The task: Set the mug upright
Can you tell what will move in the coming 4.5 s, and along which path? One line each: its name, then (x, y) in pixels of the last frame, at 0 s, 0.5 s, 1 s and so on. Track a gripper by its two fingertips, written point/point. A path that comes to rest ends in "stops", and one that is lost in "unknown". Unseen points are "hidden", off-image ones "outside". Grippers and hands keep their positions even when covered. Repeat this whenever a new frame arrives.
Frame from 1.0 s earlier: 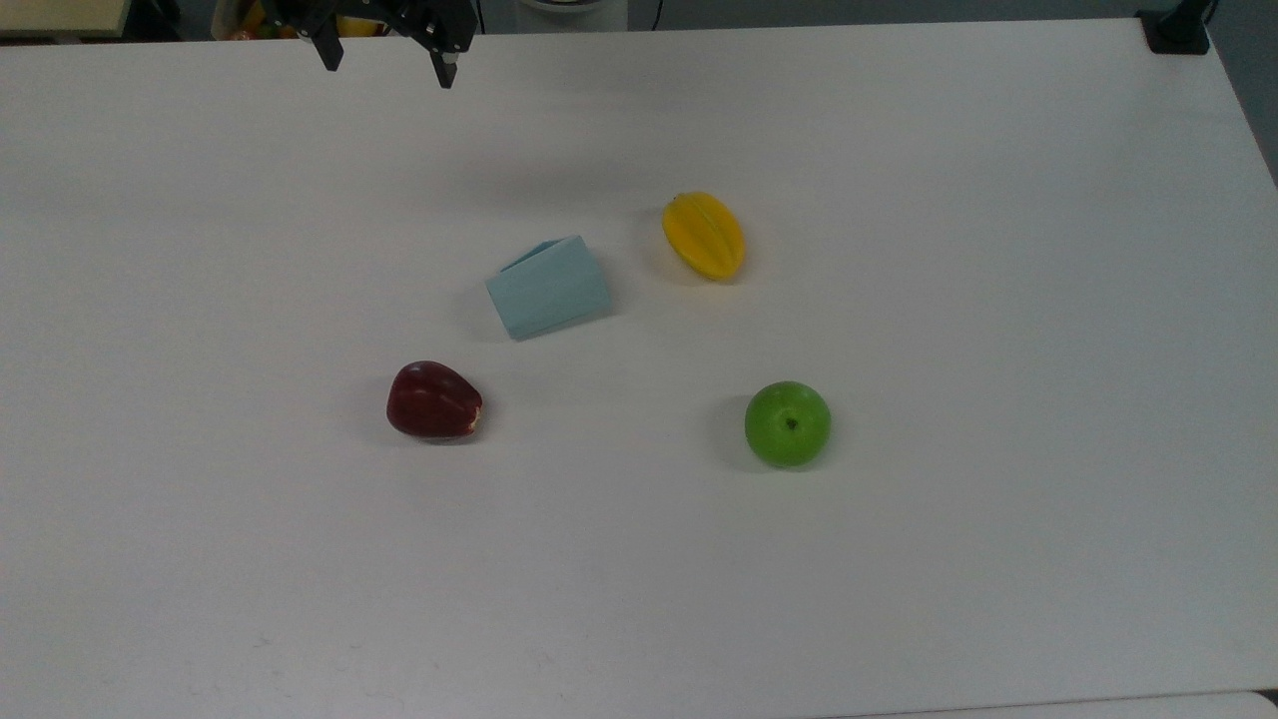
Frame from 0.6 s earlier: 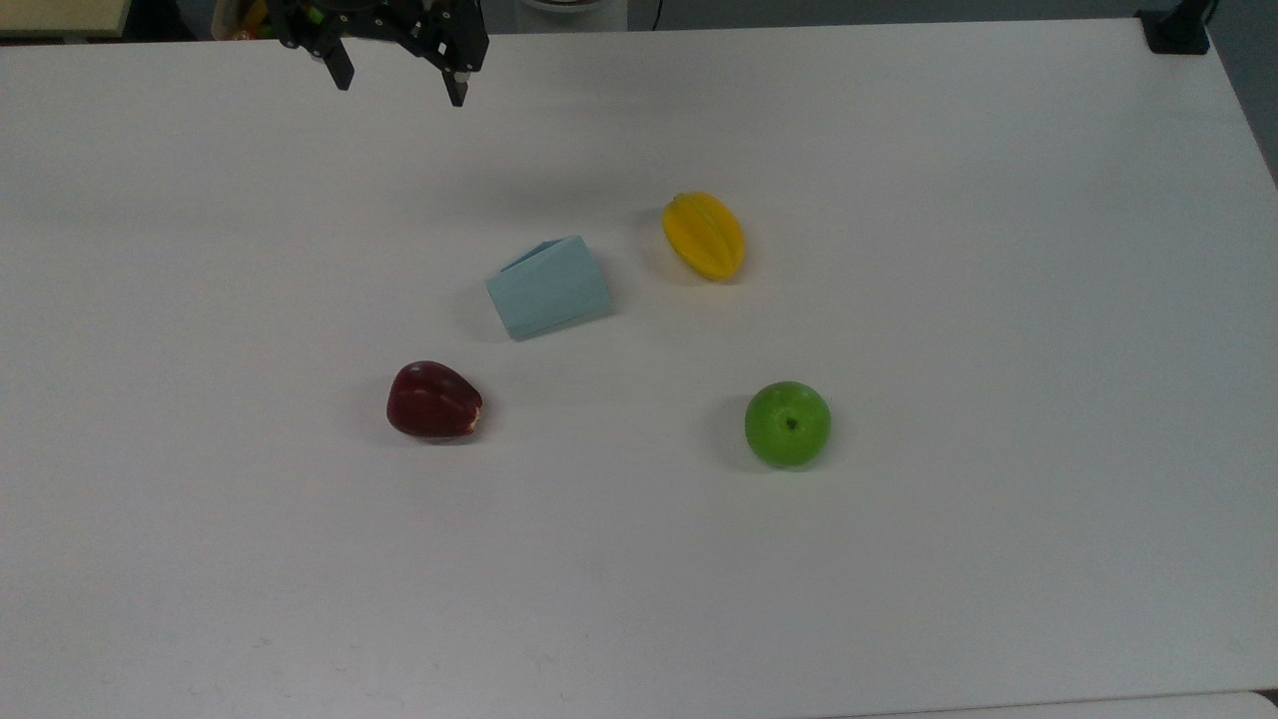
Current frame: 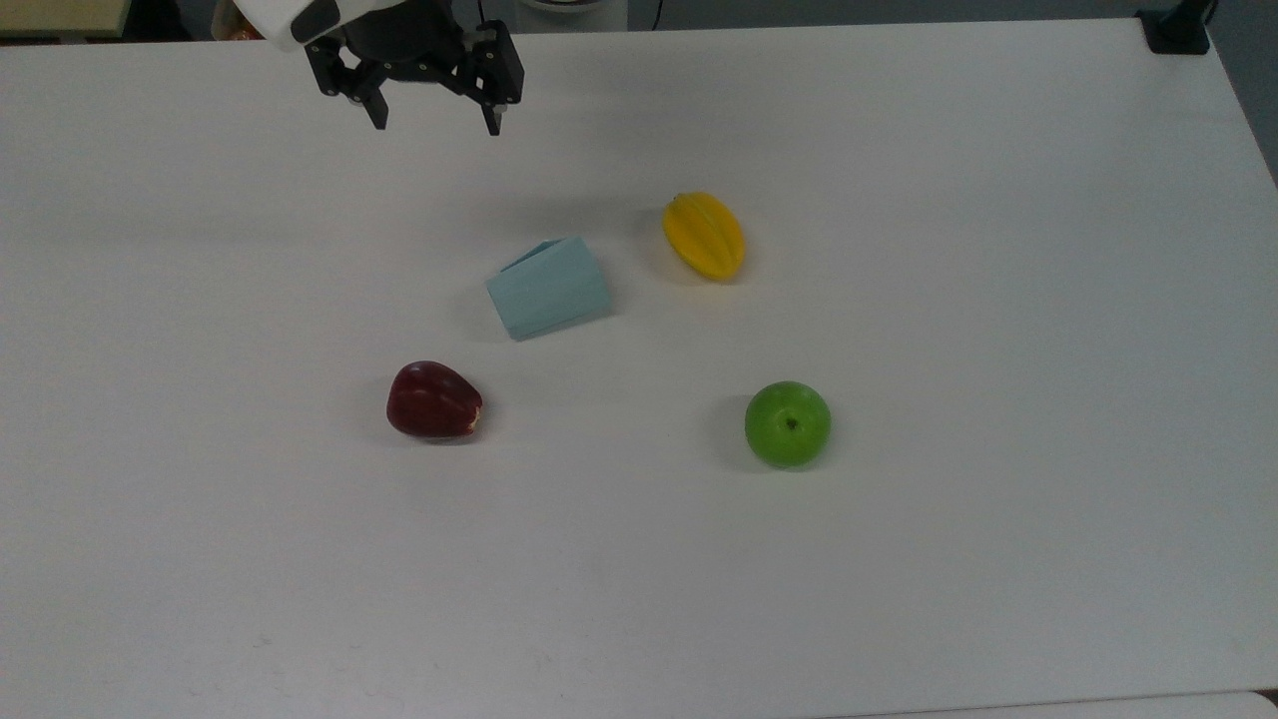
light blue faceted mug: (549, 288) (549, 288) (549, 288) (549, 288) (550, 287) (561, 284) (571, 274) (558, 296) (555, 321) (557, 323)
gripper: (388, 123)/(490, 128) (419, 193)/(521, 194) (466, 250)/(555, 244) (546, 248)/(622, 232) (524, 269)/(591, 256) (531, 279)/(559, 277) (523, 269)/(533, 269) (513, 289)/(523, 289) (492, 296)/(549, 297) (421, 232)/(519, 238)

